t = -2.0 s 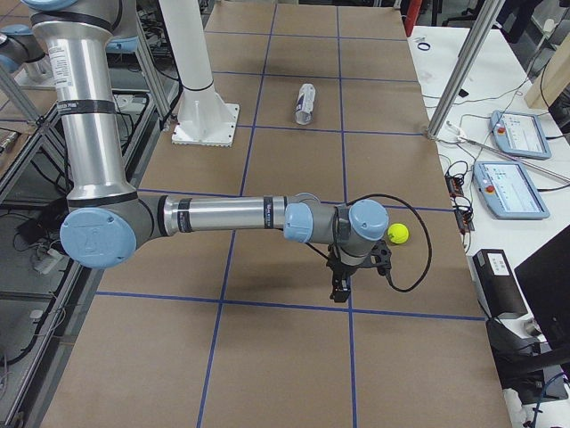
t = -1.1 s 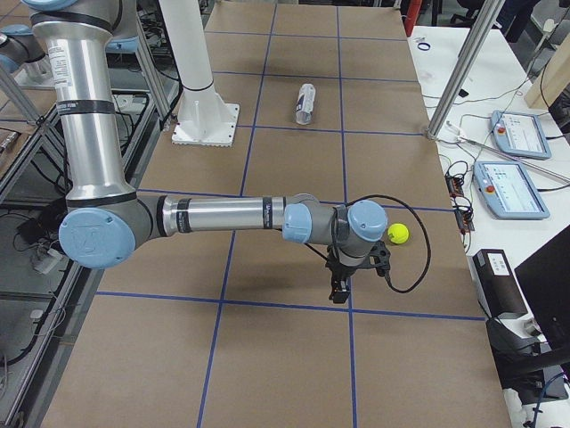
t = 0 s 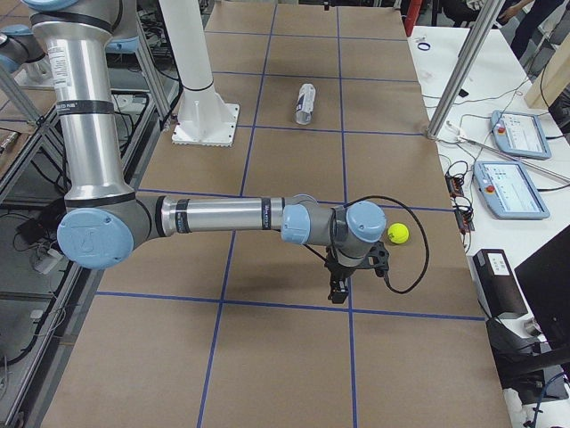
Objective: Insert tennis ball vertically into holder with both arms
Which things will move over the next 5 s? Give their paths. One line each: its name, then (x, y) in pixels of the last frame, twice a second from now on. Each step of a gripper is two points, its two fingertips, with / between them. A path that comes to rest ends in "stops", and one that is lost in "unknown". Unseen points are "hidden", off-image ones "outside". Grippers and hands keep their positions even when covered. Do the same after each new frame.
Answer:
robot's left gripper: (332, 7)/(326, 11) (338, 40)/(326, 43) (327, 73)/(312, 76) (326, 94)/(307, 97) (324, 104)/(305, 104) (318, 108)/(298, 107) (315, 111)/(296, 111) (314, 112)/(295, 111) (312, 113)/(293, 112) (309, 120)/(291, 118) (310, 121)/(292, 119)

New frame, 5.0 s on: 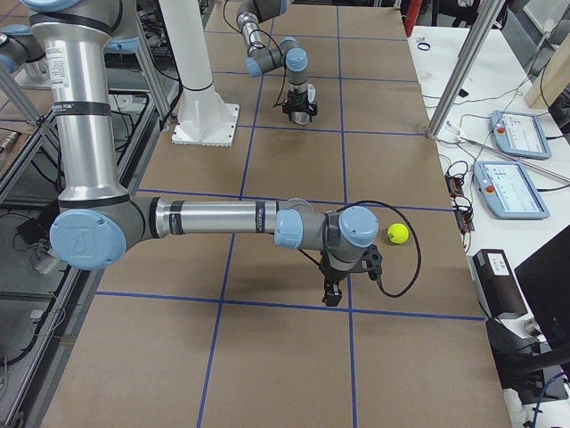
clear tennis ball can: (305, 103) (305, 103) (305, 103) (305, 103) (305, 103) (305, 103) (306, 103) (309, 101) (313, 99) (320, 97) (327, 95)
robot's left gripper: (310, 121)/(292, 119) (313, 118)/(294, 117) (314, 117)/(295, 116) (313, 118)/(294, 117) (313, 119)/(294, 118) (312, 120)/(294, 119) (313, 120)/(295, 119) (312, 120)/(296, 120) (325, 104)/(309, 107) (339, 81)/(322, 87) (343, 75)/(326, 80)
robot's right gripper: (322, 270)/(326, 300) (322, 270)/(326, 300) (322, 269)/(326, 299) (322, 269)/(326, 299) (322, 269)/(326, 299) (322, 268)/(326, 298) (322, 268)/(326, 298) (323, 268)/(326, 298) (325, 266)/(329, 296) (331, 256)/(337, 285) (331, 229)/(336, 256)

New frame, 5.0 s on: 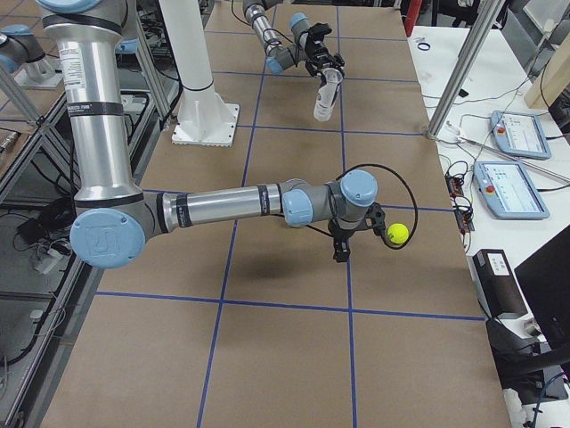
clear tennis ball can: (327, 95) (325, 96) (323, 97) (320, 98) (318, 99) (317, 100) (317, 101) (316, 102) (313, 104) (310, 106) (309, 107)
yellow tennis ball: hidden (295, 217) (295, 217) (295, 217) (295, 217) (295, 216) (295, 215) (297, 210) (307, 184) (318, 159) (319, 129)
robot's left gripper: (343, 75)/(326, 80) (339, 73)/(323, 78) (331, 76)/(315, 81) (330, 77)/(314, 82) (330, 77)/(314, 82) (329, 78)/(313, 83) (329, 79)/(313, 84) (328, 81)/(312, 86) (324, 84)/(309, 89) (323, 86)/(307, 91) (321, 88)/(306, 93)
robot's right gripper: (331, 230)/(336, 257) (321, 207)/(325, 232) (306, 192)/(309, 216) (294, 198)/(296, 220) (289, 204)/(292, 225) (291, 206)/(294, 226) (292, 209)/(295, 226) (295, 204)/(297, 219) (310, 176)/(311, 190) (318, 152)/(317, 167) (320, 125)/(318, 139)

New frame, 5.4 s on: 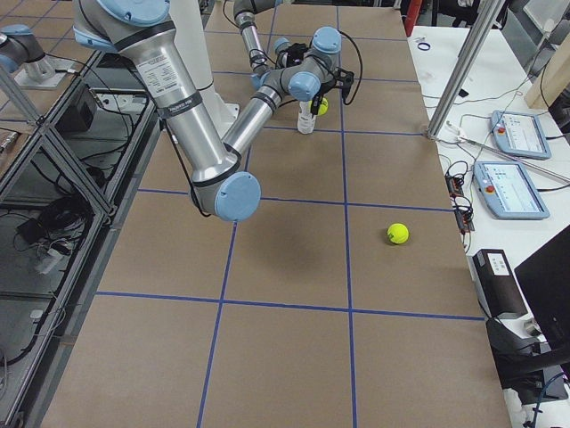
yellow tennis ball: (319, 105) (314, 93) (311, 85) (308, 81) (308, 80) (307, 98) (306, 125) stops
robot's right gripper: (319, 100)/(315, 114) (315, 86)/(310, 100) (311, 78)/(306, 92) (308, 75)/(303, 89) (308, 74)/(303, 88) (309, 72)/(303, 89) (311, 72)/(304, 91) (326, 95)/(319, 114) (363, 161)/(358, 180) (389, 208)/(386, 227) (398, 218)/(393, 238)

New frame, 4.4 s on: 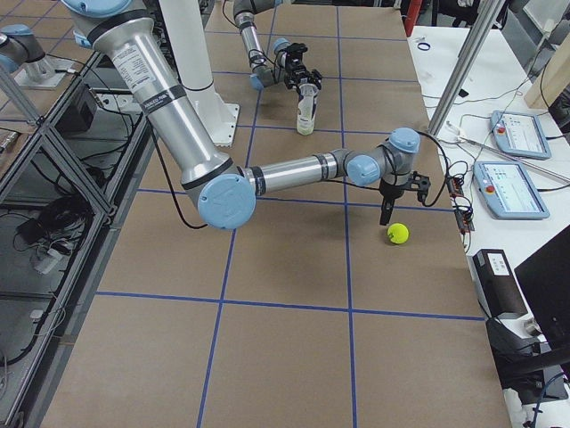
yellow tennis ball: (398, 234) (398, 234) (398, 234) (398, 228) (398, 214) (392, 194) (356, 140) (321, 86) (313, 79) (308, 77) (306, 89)
robot's right gripper: (386, 204)/(382, 223) (398, 218)/(393, 237) (396, 221)/(392, 239) (397, 225)/(393, 243) (397, 229)/(394, 242) (390, 184)/(386, 197) (345, 111)/(338, 124) (320, 77)/(313, 90) (311, 73)/(304, 85) stops

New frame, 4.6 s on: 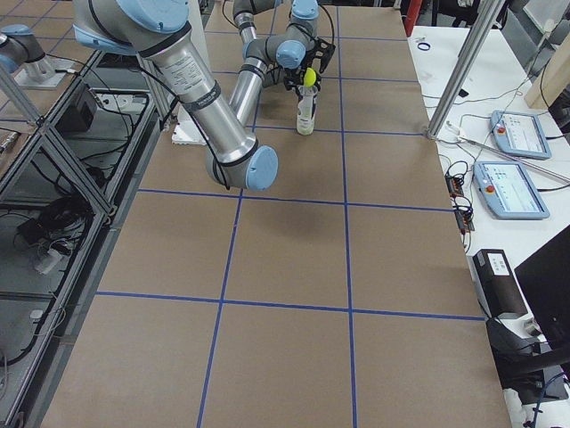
yellow tennis ball: (307, 77) (306, 90) (305, 104) (305, 115) (305, 115) (305, 115) hidden (305, 115) stops
robot's left gripper: (319, 89)/(300, 94) (319, 89)/(300, 94) (319, 89)/(300, 94) (319, 85)/(299, 90) (315, 59)/(296, 62) (336, 47)/(322, 52) (357, 43)/(349, 51) (376, 31)/(370, 42) (371, 26)/(369, 35) (358, 16)/(356, 23) (338, 8)/(338, 15)
robot's right gripper: (307, 72)/(301, 85) (309, 72)/(302, 84) (310, 69)/(301, 86) (312, 70)/(302, 87) (325, 86)/(315, 104) (346, 123)/(339, 142) (365, 163)/(362, 182) (368, 183)/(366, 203) (365, 195)/(364, 216) (355, 216)/(356, 240) (340, 235)/(343, 261)

